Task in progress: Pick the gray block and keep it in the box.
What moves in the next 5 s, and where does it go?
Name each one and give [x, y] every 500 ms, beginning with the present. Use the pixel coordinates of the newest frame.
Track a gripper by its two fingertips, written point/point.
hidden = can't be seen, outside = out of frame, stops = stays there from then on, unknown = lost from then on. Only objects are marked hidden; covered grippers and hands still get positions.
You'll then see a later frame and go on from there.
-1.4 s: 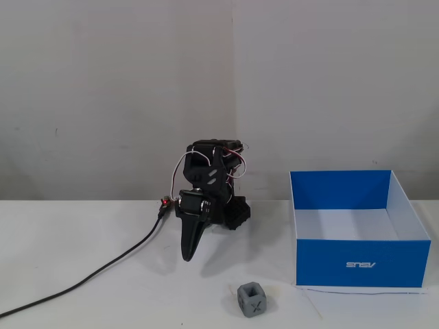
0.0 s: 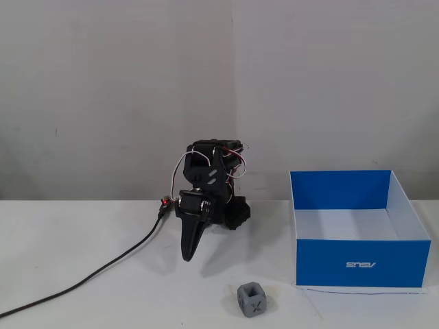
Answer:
gray block: [252, 300] [252, 300] [252, 300] [252, 300] [252, 300] [252, 300] [252, 300] [252, 300] [251, 299] [261, 281] [288, 238]
gripper: [191, 261]/[191, 261] [192, 262]/[192, 262] [194, 262]/[194, 262] [207, 246]/[207, 246] [224, 246]/[225, 246] [233, 259]/[239, 269] [244, 268]/[255, 287] [244, 281]/[254, 305] [248, 291]/[259, 315] [250, 295]/[256, 307] [257, 271]/[263, 280]

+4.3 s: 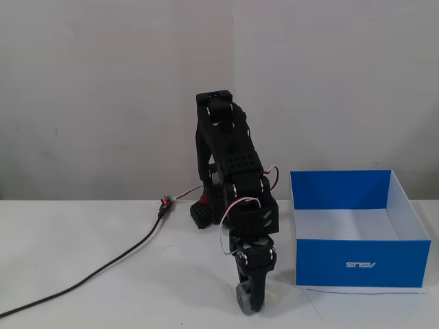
gray block: [250, 298] [277, 255] [304, 213] [331, 170] hidden hidden hidden hidden hidden hidden hidden
gripper: [250, 295]/[256, 307] [251, 289]/[257, 300] [278, 237]/[288, 242] [328, 177]/[342, 174] [342, 184]/[364, 181] [333, 195]/[334, 195] [276, 212]/[276, 212] [217, 238]/[218, 238] [210, 253]/[210, 253] [207, 254]/[207, 254] [201, 262]/[201, 262]

